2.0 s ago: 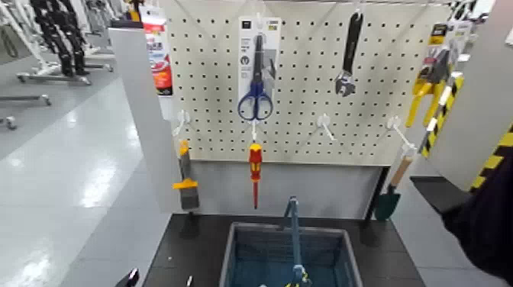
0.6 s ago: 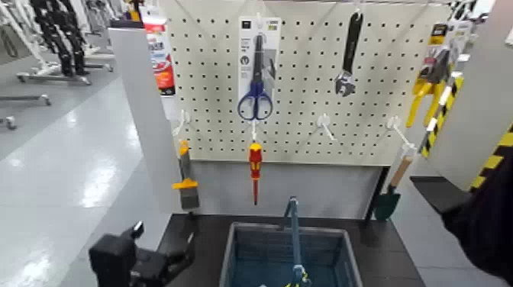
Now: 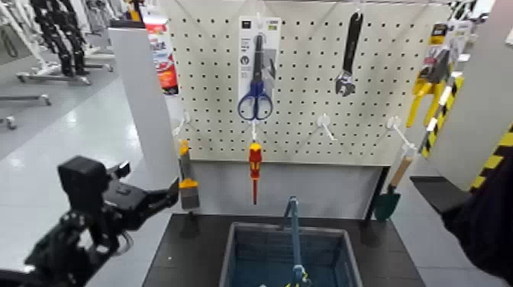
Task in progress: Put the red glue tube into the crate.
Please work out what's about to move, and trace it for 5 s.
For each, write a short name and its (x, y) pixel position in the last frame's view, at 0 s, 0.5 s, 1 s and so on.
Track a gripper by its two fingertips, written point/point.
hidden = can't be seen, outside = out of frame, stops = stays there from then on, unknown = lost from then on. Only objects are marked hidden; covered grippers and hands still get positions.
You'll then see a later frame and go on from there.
red and white glue tube: (164, 62) (164, 62) (162, 62) (163, 61) (168, 60) (169, 61) (156, 60) (151, 51) (176, 45) (213, 71) (244, 117)
robot's left gripper: (130, 167)/(178, 182) (131, 132)/(173, 146) (144, 97)/(181, 113) (157, 73)/(190, 88) (175, 60)/(197, 71) (184, 58)/(187, 60) (181, 56)/(182, 56) (175, 42)/(176, 43) (200, 34)/(201, 35) (237, 65)/(238, 65) (267, 109)/(267, 109)

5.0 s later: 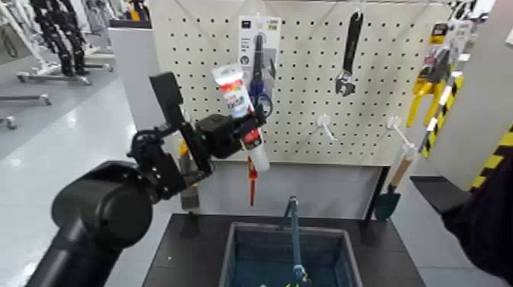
red and white glue tube: (244, 117) (260, 152) (265, 186) (263, 205) (264, 219) (264, 231) (265, 243) (276, 256) (288, 268) (293, 279) (293, 281)
robot's left gripper: (267, 109)/(267, 109) (282, 143)/(283, 143) (287, 176)/(287, 176) (284, 196)/(285, 196) (279, 214)/(279, 214) (274, 227)/(275, 227) (271, 234)/(273, 235) (260, 231)/(276, 237) (251, 230)/(275, 240) (241, 219)/(269, 237) (197, 226)/(233, 249)

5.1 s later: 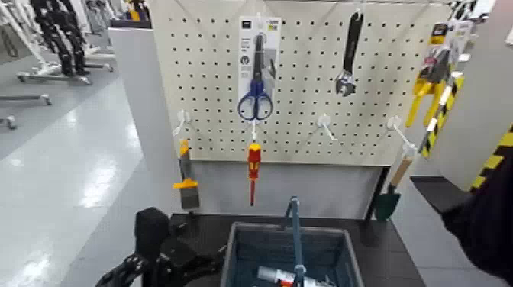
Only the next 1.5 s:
robot's left gripper: (188, 228)/(227, 251) (134, 255)/(190, 269) (118, 273)/(177, 285) (117, 276)/outside

